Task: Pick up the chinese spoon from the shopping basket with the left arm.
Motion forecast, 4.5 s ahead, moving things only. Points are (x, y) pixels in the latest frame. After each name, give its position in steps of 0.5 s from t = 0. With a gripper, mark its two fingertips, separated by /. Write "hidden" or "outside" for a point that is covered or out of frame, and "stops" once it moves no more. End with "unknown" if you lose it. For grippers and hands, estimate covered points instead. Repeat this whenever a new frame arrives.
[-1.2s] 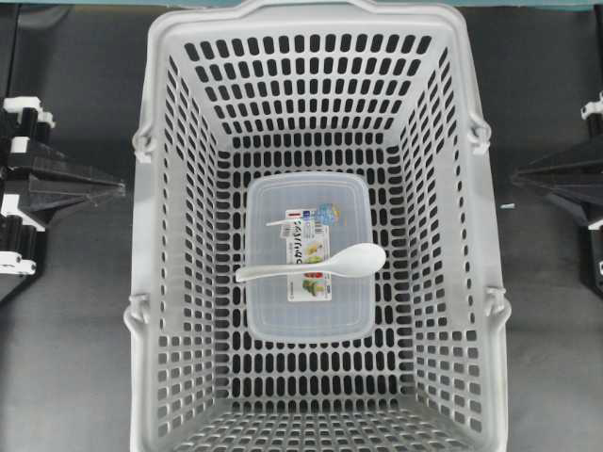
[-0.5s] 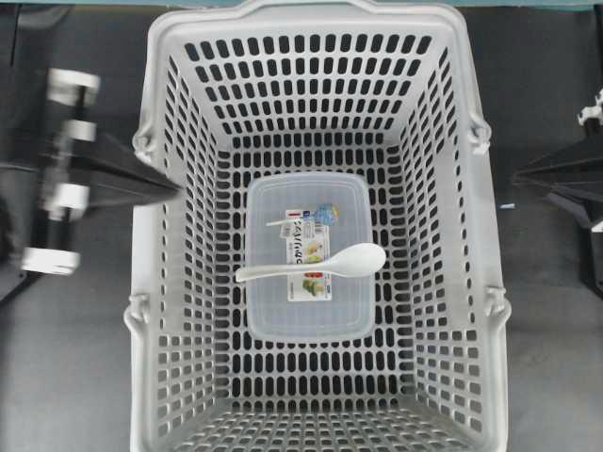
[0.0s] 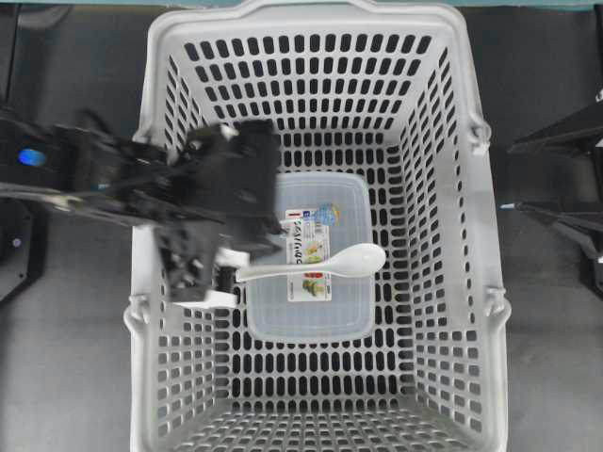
white chinese spoon: (318, 264) (318, 264) (321, 262) (327, 258) (333, 251) (336, 241) stops
robot's left gripper: (277, 227)/(275, 250) (307, 230)/(304, 298) (309, 248)/(306, 309) (309, 267)/(308, 281) (320, 241)/(319, 258) (315, 230)/(315, 248) stops
robot's right gripper: (528, 218)/(519, 139) (533, 216)/(524, 137) (533, 217)/(524, 138) (533, 216)/(524, 137) (536, 216)/(526, 136) (539, 214)/(529, 134) stops

